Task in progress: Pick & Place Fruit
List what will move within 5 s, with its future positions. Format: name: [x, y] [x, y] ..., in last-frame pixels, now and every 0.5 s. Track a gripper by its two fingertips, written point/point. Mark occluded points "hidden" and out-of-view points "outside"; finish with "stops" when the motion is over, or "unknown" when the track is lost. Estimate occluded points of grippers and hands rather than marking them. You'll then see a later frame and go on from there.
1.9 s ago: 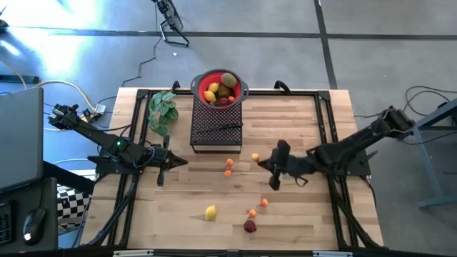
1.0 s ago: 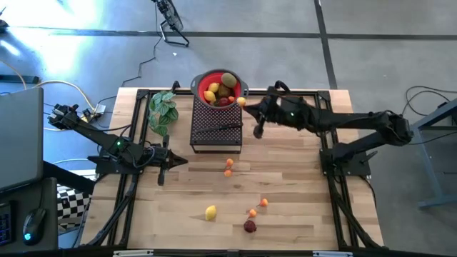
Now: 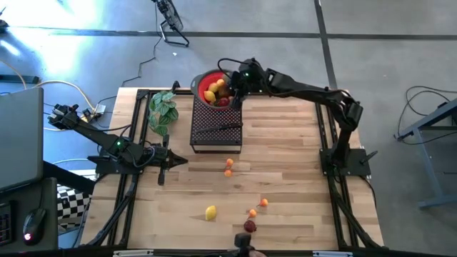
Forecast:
yellow-orange cherry: [221, 83] [224, 84] [220, 93] [216, 102] stops
robot's right gripper: [227, 88]/[227, 88] [231, 89]/[231, 89] [229, 93]/[229, 90] [230, 89]/[233, 83] [228, 119]/[228, 119] [235, 136]/[235, 136] [246, 135]/[246, 135] [256, 139]/[256, 139] [257, 143]/[257, 143] [257, 150]/[257, 150] [259, 154]/[259, 154]

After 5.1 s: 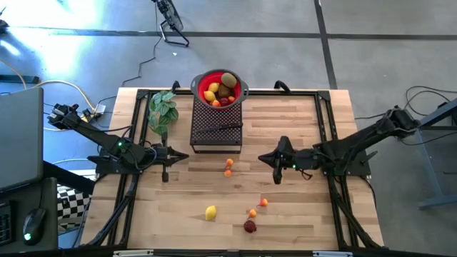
robot's right gripper: [258, 157]/[258, 157] [252, 175]/[252, 175] [260, 189]/[260, 189] [263, 198]/[262, 193] [264, 208]/[263, 191] [264, 209]/[264, 194] [263, 210]/[263, 195] [263, 209]/[263, 195] [264, 210]/[264, 196] [263, 207]/[263, 198] [264, 206]/[264, 200]

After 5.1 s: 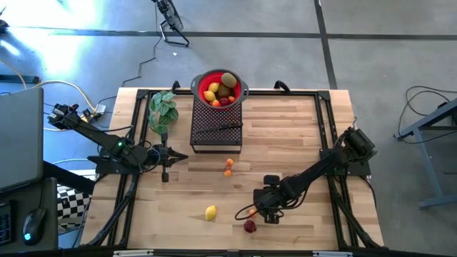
red-orange cherry: hidden hidden [241, 154] [234, 117] [235, 93] [232, 86] [233, 85] [233, 86] [233, 91] stops
robot's right gripper: [264, 206]/[264, 200] [256, 194]/[257, 187] [239, 159]/[240, 152] [231, 120]/[233, 113] [234, 94]/[237, 88] [229, 87]/[232, 82] [231, 87]/[234, 82] [231, 88]/[234, 83] [231, 92]/[236, 82] [236, 91]/[241, 80] [250, 117]/[252, 108]

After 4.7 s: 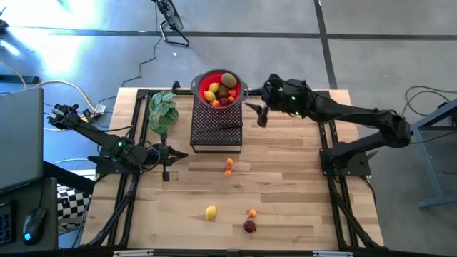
robot's right gripper: [244, 102]/[248, 91] [248, 128]/[250, 120] [252, 169]/[251, 160] [241, 197]/[241, 187] [238, 206]/[239, 196] [244, 223]/[244, 213] [248, 228]/[248, 218] [250, 230]/[247, 214] stops

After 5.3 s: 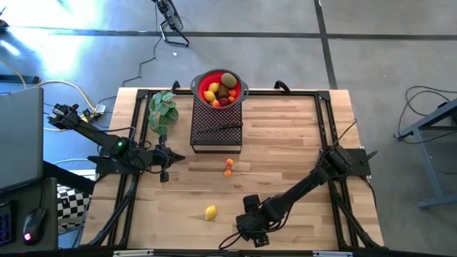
dark red pomegranate: hidden hidden hidden [229, 145] [223, 115] [223, 105] [224, 95] [224, 86] [226, 93] [231, 95] [231, 95]
robot's left gripper: [185, 158]/[185, 158] [185, 158]/[185, 158] [185, 158]/[185, 158] [184, 150]/[184, 150] stops
robot's right gripper: [251, 232]/[248, 218] [250, 229]/[248, 219] [239, 206]/[238, 195] [228, 151]/[228, 140] [220, 120]/[221, 109] [225, 95]/[227, 84] [222, 89]/[224, 79] [222, 90]/[224, 80] [225, 90]/[229, 77] [239, 93]/[242, 84] [248, 117]/[248, 114]

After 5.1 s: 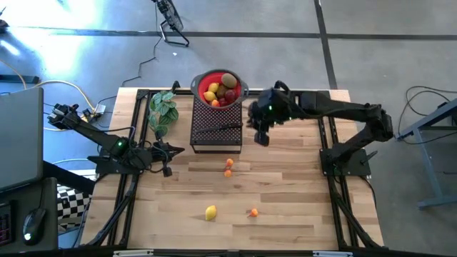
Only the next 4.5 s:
robot's right gripper: [247, 125]/[248, 122] [252, 160]/[252, 159] [258, 183]/[258, 182] [260, 189]/[260, 188] [251, 191]/[251, 191] [250, 196]/[250, 195] [252, 203]/[253, 201] [253, 215]/[253, 199] [254, 220]/[252, 206] [254, 220]/[253, 206]

